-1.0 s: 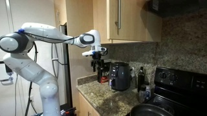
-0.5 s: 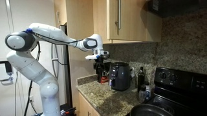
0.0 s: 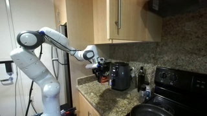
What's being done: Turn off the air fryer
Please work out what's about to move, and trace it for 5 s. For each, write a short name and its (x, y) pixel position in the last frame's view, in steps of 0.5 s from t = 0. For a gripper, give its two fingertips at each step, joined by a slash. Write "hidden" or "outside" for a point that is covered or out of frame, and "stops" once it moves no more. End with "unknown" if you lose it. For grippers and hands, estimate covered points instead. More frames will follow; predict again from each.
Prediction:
gripper: (104, 77)/(97, 77) (106, 74)/(99, 75) (106, 74)/(100, 74) (107, 75)/(101, 75) (108, 75)/(102, 75) (108, 75)/(102, 75) (109, 74)/(103, 74) (110, 74)/(104, 74) (111, 75)/(105, 75) (109, 74)/(104, 74) (110, 76)/(104, 75)

